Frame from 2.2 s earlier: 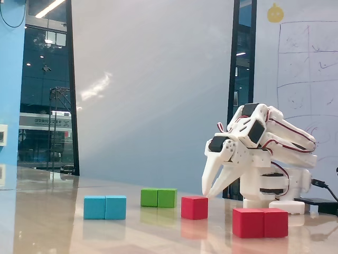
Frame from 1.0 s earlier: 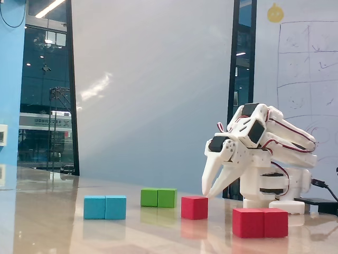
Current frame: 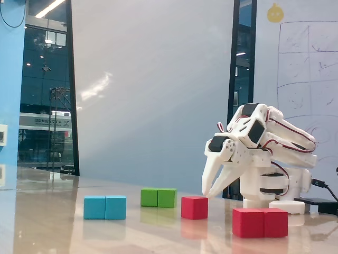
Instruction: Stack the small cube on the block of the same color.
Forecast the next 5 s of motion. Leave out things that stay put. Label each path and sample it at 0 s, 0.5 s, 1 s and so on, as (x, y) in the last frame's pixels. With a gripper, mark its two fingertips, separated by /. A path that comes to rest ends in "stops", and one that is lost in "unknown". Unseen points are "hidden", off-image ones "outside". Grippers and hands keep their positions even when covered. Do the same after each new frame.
gripper: (207, 197)/(207, 197) (206, 182)/(206, 182) (194, 140)/(194, 140) (205, 152)/(205, 152) (205, 169)/(205, 169) (206, 186)/(206, 186) (204, 189)/(193, 190) (204, 188)/(186, 191) (204, 188)/(185, 191) (206, 190)/(187, 194) (206, 190)/(187, 195)

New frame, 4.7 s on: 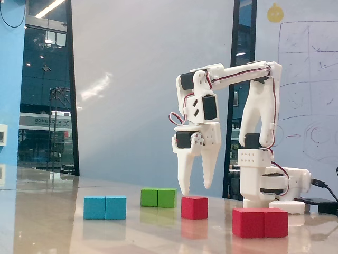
small red cube: (194, 207) (194, 207) (194, 207) (197, 206) (199, 205) (194, 199) (183, 173) (207, 154) (240, 165) (253, 182) (253, 191)
gripper: (206, 190)/(187, 195) (206, 190)/(180, 196) (208, 199)/(179, 211) (209, 205)/(190, 213) (207, 206)/(194, 211) (206, 205)/(194, 210) (190, 181)/(176, 180) (209, 157)/(199, 154) (257, 169)/(255, 168) (259, 187)/(258, 188) (259, 194)/(258, 196)

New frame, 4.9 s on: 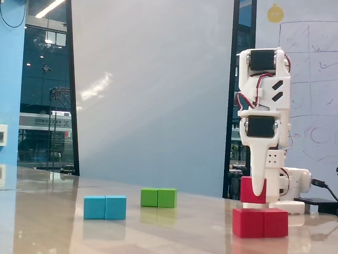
small red cube: (253, 190) (255, 196) stops
gripper: (259, 193)/(258, 194) (260, 198)/(259, 201) (260, 197)/(259, 200) (260, 196)/(258, 200) (214, 193)/(199, 195) (147, 182)/(122, 175) (158, 179)/(136, 167) (179, 181)/(179, 181) (194, 194)/(194, 194) (199, 190)/(199, 190) (205, 192)/(204, 192)

